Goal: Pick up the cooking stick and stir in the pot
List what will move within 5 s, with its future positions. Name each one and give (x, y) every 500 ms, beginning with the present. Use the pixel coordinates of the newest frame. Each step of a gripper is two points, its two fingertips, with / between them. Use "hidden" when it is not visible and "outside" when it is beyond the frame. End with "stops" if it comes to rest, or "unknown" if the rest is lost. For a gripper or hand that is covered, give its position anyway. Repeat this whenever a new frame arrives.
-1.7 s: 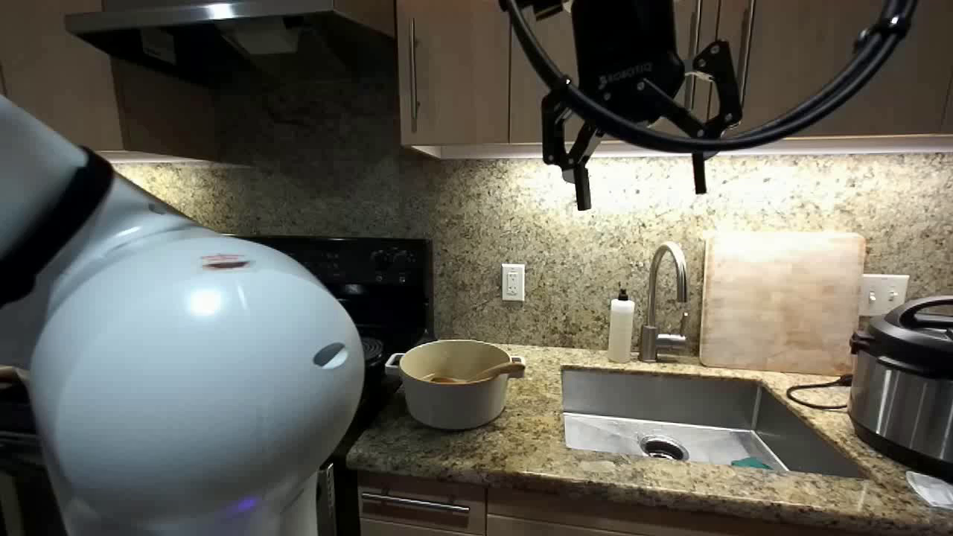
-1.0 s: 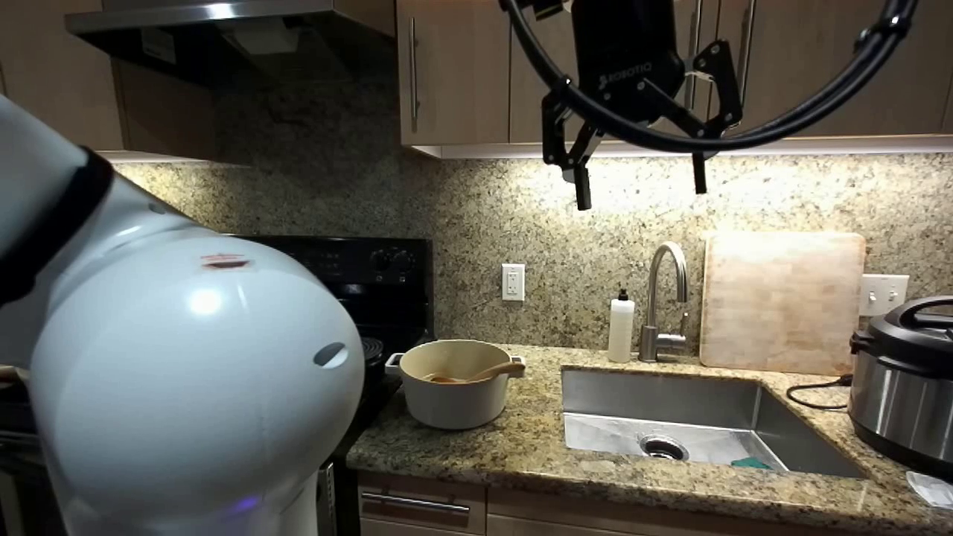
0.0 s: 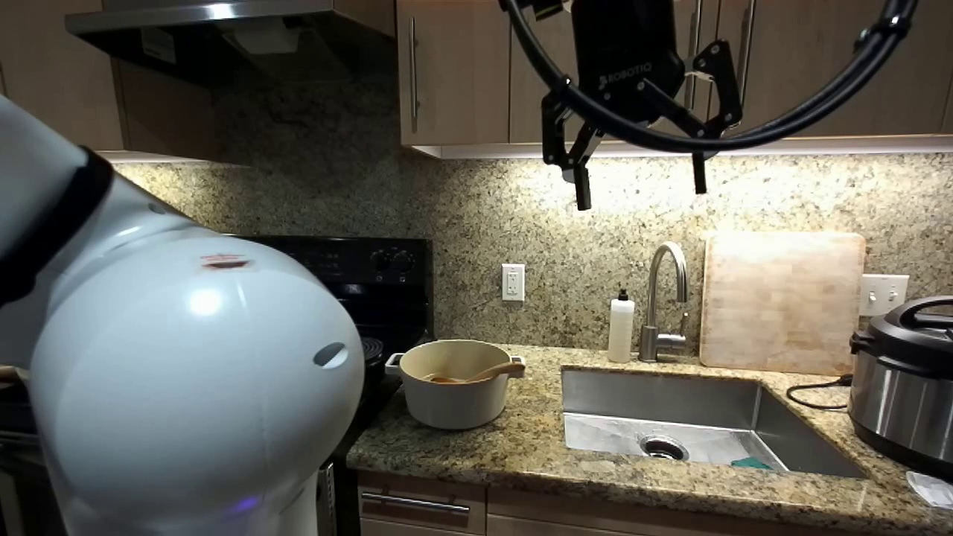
gripper: (699, 194)/(593, 211) (692, 193)/(588, 210) (639, 214)/(555, 227) (583, 268)/(519, 278) (569, 282)/(511, 292) (578, 272)/(532, 283) (589, 287)/(567, 299) (559, 310)/(552, 328) (499, 331)/(497, 350) (494, 352)/(488, 366) (496, 356)/(483, 365)

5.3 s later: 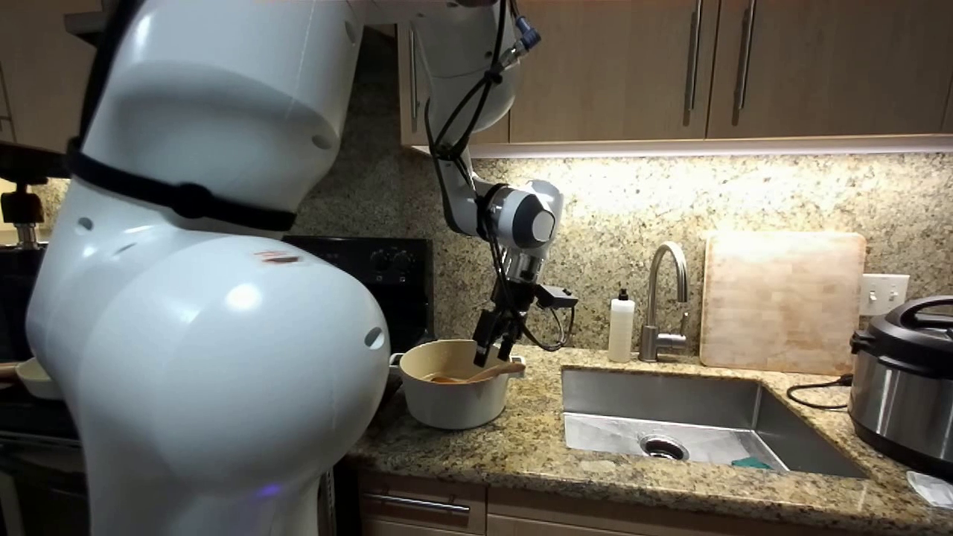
gripper: (501, 362)/(479, 367) (521, 354)/(493, 359) (527, 354)/(502, 361) (523, 368)/(499, 373) (517, 377)/(503, 380) (513, 377)/(507, 379) (515, 360)/(513, 361) (511, 351)/(506, 353) (510, 347)/(502, 353) (514, 350)/(501, 358) (518, 360)/(503, 369)

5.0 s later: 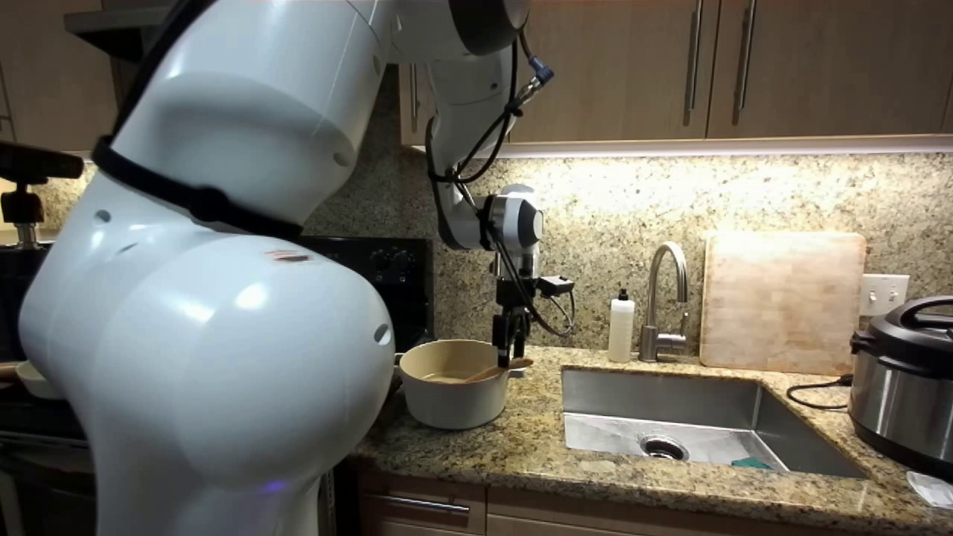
wooden cooking spoon: (478, 377) (478, 377) (476, 374) (482, 370) (488, 367) (505, 359) (493, 360) (473, 359) (462, 359) (474, 362) (481, 365)
gripper: (518, 360)/(503, 369) (516, 370)/(510, 374) (516, 366)/(512, 369) (516, 348)/(512, 352) (527, 339)/(521, 343) (537, 317)/(529, 321) (520, 318)/(513, 322) (505, 326)/(500, 329) (498, 327)/(493, 329) (515, 329)/(510, 332) (520, 332)/(515, 335)

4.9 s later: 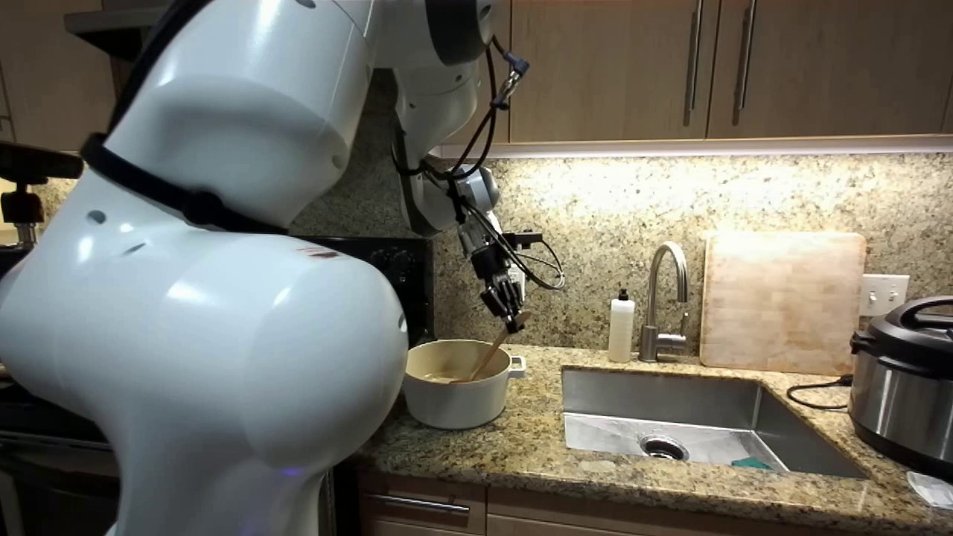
wooden cooking spoon: (482, 365) (474, 367) (465, 365) (465, 362) (472, 364) (468, 369) (464, 369) (471, 367) (484, 365) (482, 362) (470, 359)
gripper: (521, 331)/(515, 334) (513, 340)/(508, 343) (501, 337)/(498, 339) (502, 333)/(500, 335) (510, 337)/(506, 339) (506, 351)/(502, 352) (500, 346)/(496, 348) (510, 342)/(506, 344) (527, 337)/(522, 339) (523, 329)/(517, 330) (504, 328)/(501, 329)

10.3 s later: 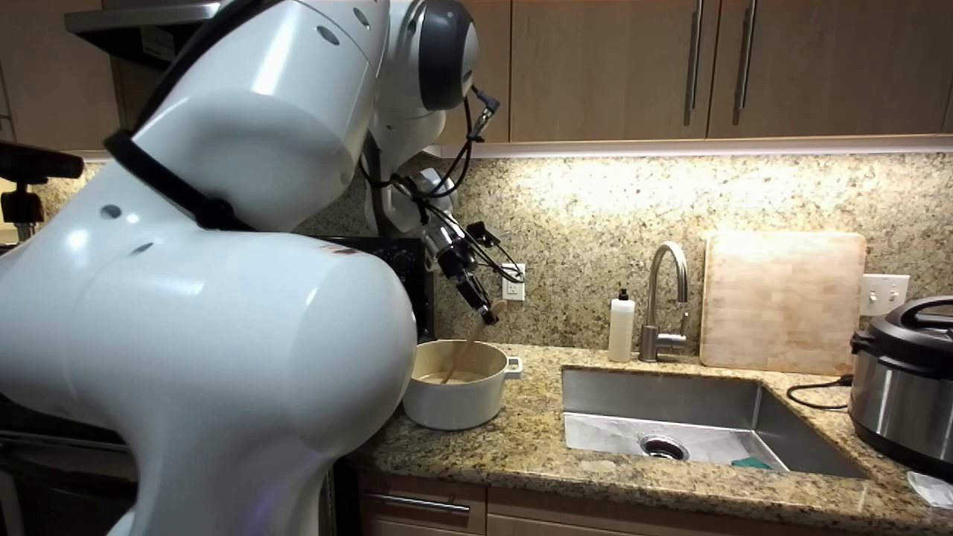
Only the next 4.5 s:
wooden cooking spoon: (459, 360) (467, 348) (484, 344) (498, 348) (483, 348) (480, 347) (479, 345) (482, 345) (499, 349) (486, 354)
gripper: (496, 324)/(493, 324) (501, 308)/(499, 309) (518, 302)/(515, 304) (531, 303)/(527, 305) (513, 308)/(510, 309) (493, 314)/(493, 314) (498, 308)/(497, 309) (516, 305)/(514, 306) (533, 306)/(529, 308) (519, 314)/(515, 314)

